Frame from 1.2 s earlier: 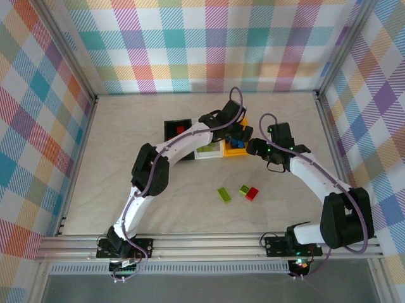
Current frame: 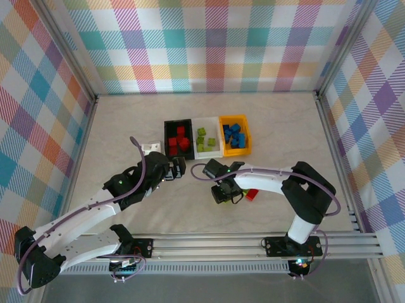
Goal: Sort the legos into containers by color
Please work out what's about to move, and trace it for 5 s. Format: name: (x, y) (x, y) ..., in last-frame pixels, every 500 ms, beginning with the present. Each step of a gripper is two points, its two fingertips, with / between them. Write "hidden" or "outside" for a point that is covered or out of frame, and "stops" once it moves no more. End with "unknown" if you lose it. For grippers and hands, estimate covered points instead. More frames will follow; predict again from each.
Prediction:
long green lego brick: (224, 195) hidden hidden (205, 140) stops
small green lego brick: (244, 190) (244, 190) (244, 190) (244, 190) (243, 191) (241, 193) (240, 196) hidden (207, 136) stops
red lego brick: (252, 194) (252, 194) (252, 194) (252, 194) (252, 196) (256, 202) (259, 208) (259, 208) (259, 208) (259, 208) hidden
robot's left gripper: (156, 163)/(180, 160) (151, 164)/(175, 162) (150, 168)/(174, 166) (151, 170)/(175, 168) (152, 171)/(176, 169) (152, 172)/(175, 170) (152, 173)/(175, 171) (154, 174)/(177, 173) (171, 176)/(193, 178) (238, 188)/(253, 200) (254, 202)/(263, 214)
robot's right gripper: (219, 198)/(228, 194) (210, 177)/(216, 174) (200, 130)/(209, 128) (210, 143)/(227, 140) (232, 184)/(249, 182) (230, 194)/(243, 191) (235, 194)/(241, 193) (211, 136)/(218, 136) (204, 128)/(219, 128) (249, 136)/(265, 141) (261, 137)/(276, 144)

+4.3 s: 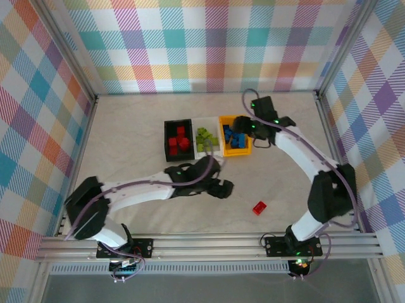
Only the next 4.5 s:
red lego brick: (259, 208) hidden hidden hidden hidden (179, 139) stops
robot's left gripper: (211, 179)/(229, 187) (254, 200)/(265, 214) (255, 204)/(259, 210) (225, 176)/(230, 180) (174, 135)/(180, 135) (170, 128)/(187, 127) (136, 117)/(160, 110) (119, 155)/(141, 152) (124, 155)/(146, 152) (124, 153)/(146, 150)
robot's right gripper: (235, 127)/(251, 131) (259, 138)/(274, 146) (261, 137)/(275, 144) (255, 139)/(270, 145) (239, 149)/(255, 153) (240, 150)/(256, 154) (244, 141)/(264, 146) (255, 138)/(277, 144) (278, 143)/(301, 148) (268, 150)/(289, 151)

